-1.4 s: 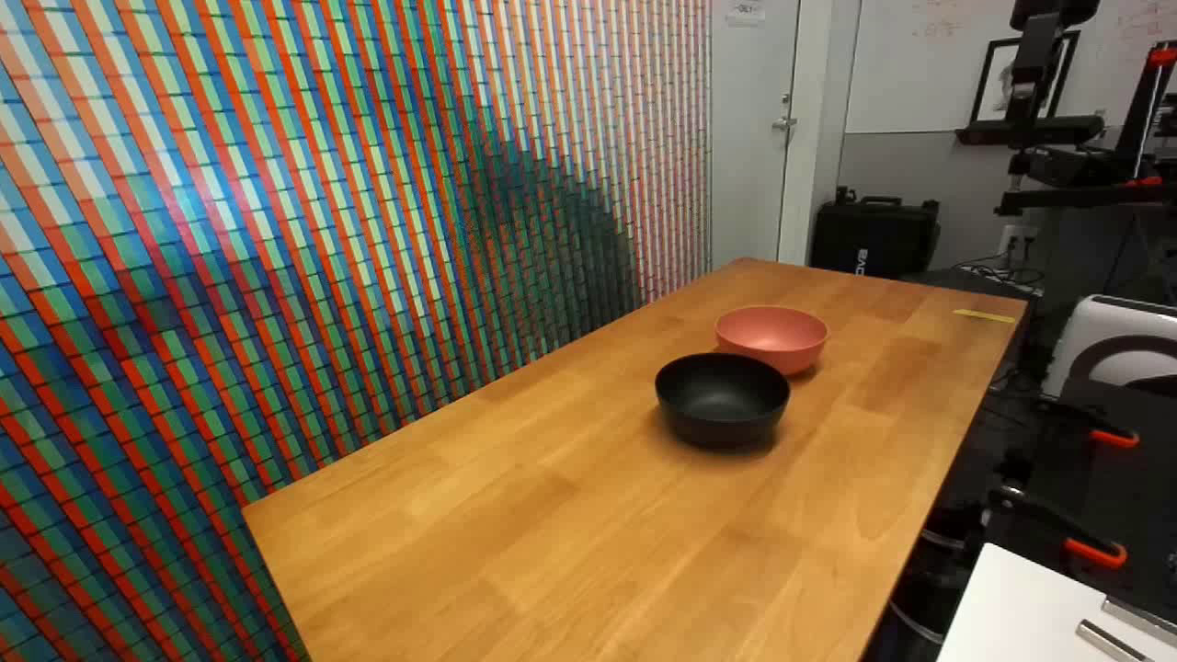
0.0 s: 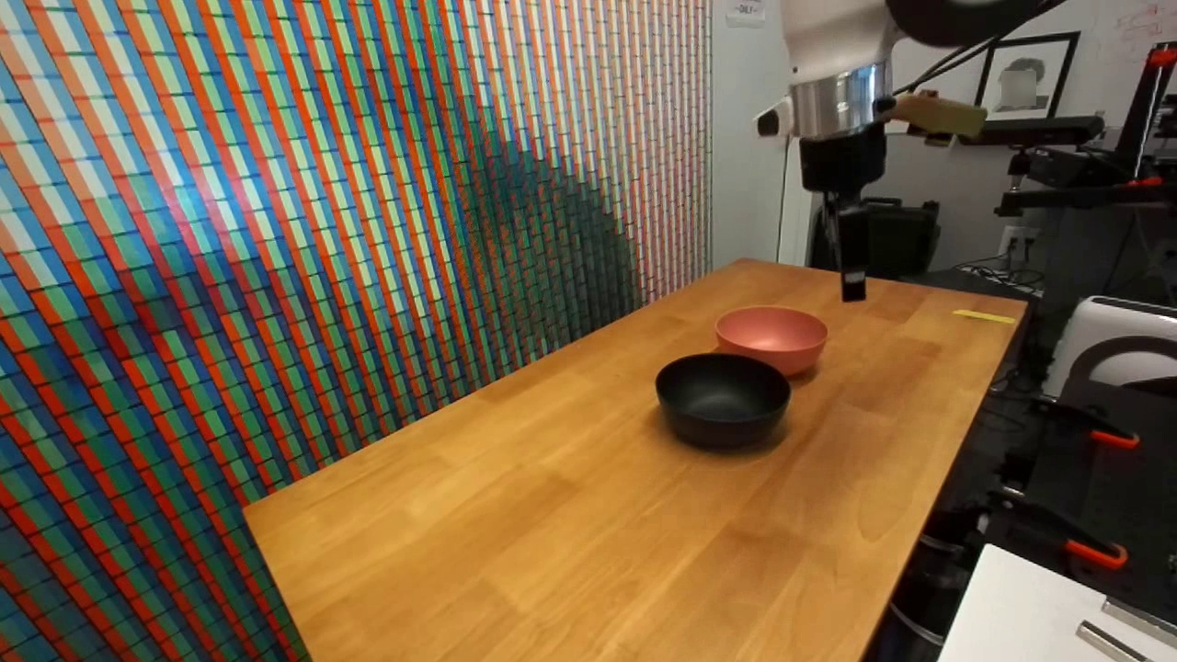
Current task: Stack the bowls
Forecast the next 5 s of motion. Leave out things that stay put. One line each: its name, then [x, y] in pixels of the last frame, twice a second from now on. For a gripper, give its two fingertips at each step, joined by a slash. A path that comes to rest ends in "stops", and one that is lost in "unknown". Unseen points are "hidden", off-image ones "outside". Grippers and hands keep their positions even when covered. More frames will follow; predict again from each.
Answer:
black bowl: [723, 399] [723, 399] [723, 399] [723, 399] [726, 384] [732, 331] [750, 270] [797, 272] [813, 292] [803, 308] [788, 322]
gripper: [840, 270]/[852, 300] [810, 339]/[839, 393] [778, 378]/[813, 435] [759, 419]/[780, 452] [758, 422]/[760, 426] [747, 375]/[748, 378] [753, 299]/[754, 301] [800, 301]/[800, 303] [817, 328]/[818, 330] [799, 328]/[799, 331] [783, 332]/[784, 346]

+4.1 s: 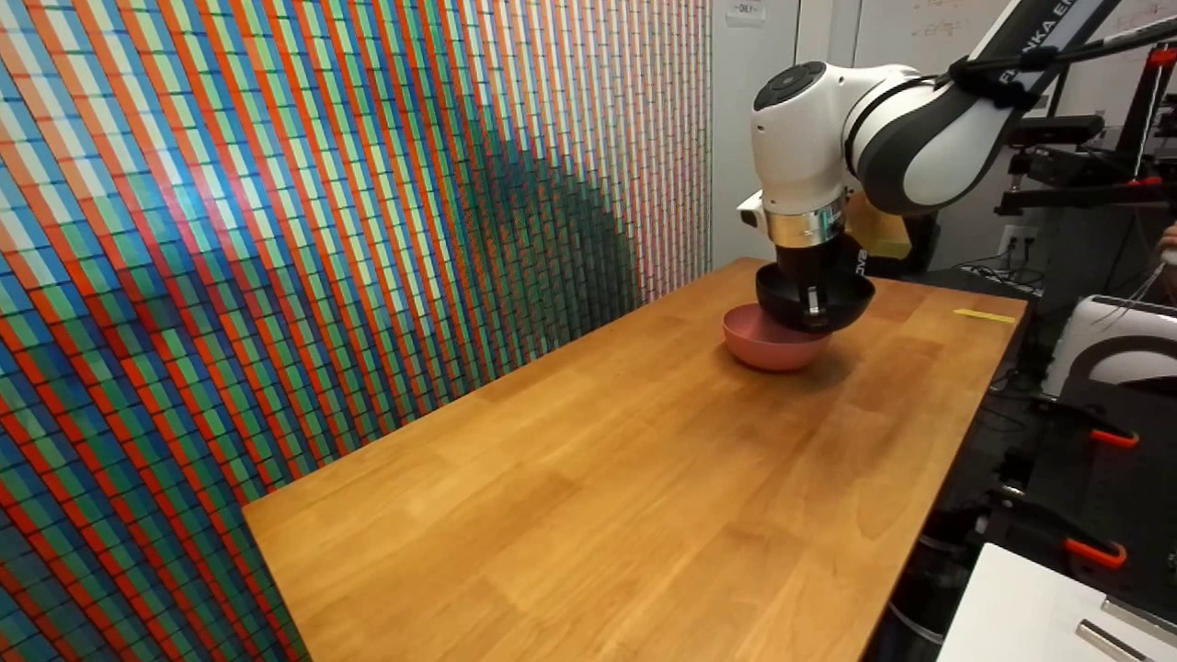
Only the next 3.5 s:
black bowl: [815, 298] [799, 312] [783, 326] stops
gripper: [815, 328]/[815, 331] [794, 331]/[794, 334] [778, 326]/[780, 346] [765, 294]/[766, 333] [750, 255]/[748, 291] [776, 205]/[776, 233] [841, 150]/[821, 170] [837, 132]/[806, 144]

